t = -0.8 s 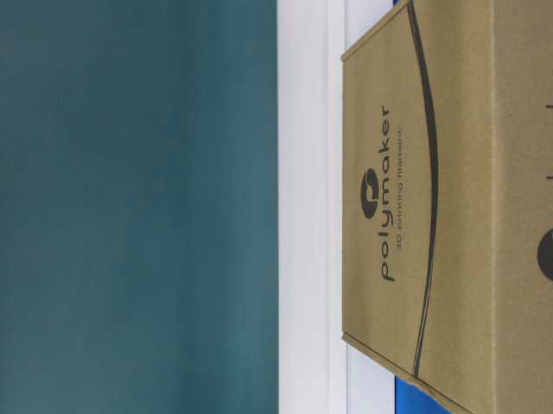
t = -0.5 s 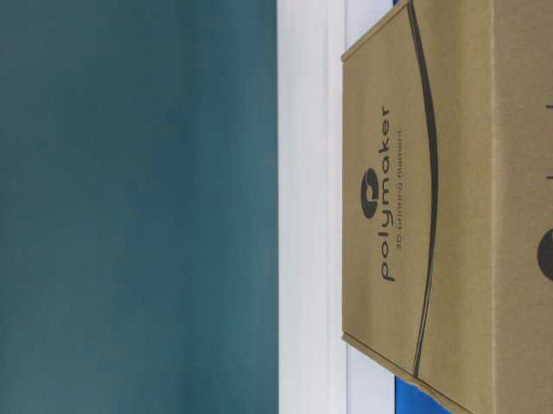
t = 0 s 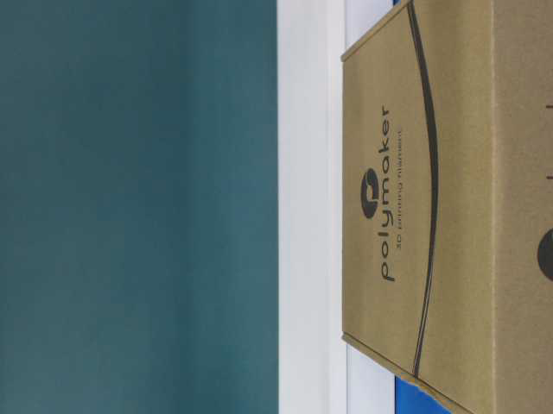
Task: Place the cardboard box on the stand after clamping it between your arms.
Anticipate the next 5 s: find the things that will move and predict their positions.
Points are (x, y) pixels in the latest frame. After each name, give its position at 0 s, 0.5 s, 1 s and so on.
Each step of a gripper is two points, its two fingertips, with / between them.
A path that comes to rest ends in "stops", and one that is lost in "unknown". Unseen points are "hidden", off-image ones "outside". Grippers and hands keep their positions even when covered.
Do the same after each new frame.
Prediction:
brown cardboard box: (472, 202) (472, 202) (472, 202) (472, 202) (467, 202) (460, 202) (390, 195) (277, 184) (206, 173) (205, 171) (205, 184)
left gripper: outside outside outside (414, 392)/(415, 400) (418, 383)/(420, 392) (424, 372)/(426, 382) (366, 365)/(369, 375) (265, 362)/(268, 370) (199, 352)/(201, 360) (188, 333)/(189, 341) (180, 317)/(181, 324)
right gripper: outside outside outside outside outside (423, 36)/(426, 28) (364, 38)/(367, 30) (264, 42)/(267, 33) (208, 46)/(211, 38) (230, 42)/(232, 34) (250, 45)/(253, 37)

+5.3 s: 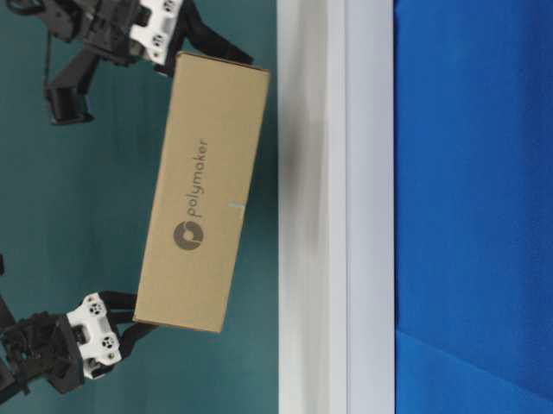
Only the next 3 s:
brown cardboard box: (203, 191) (223, 175) (232, 172) (249, 194) (272, 193) (277, 189) (277, 189)
left gripper: (178, 306)/(180, 313) (228, 300)/(230, 308) (248, 299)/(251, 307) (235, 300)/(237, 307) (259, 305)/(261, 312) (271, 311)/(273, 319) (248, 353)/(251, 359)
right gripper: (248, 67)/(252, 60) (236, 86)/(239, 79) (233, 93)/(236, 86) (272, 78)/(277, 72) (287, 77)/(291, 70) (291, 72)/(295, 66) (273, 57)/(277, 51)

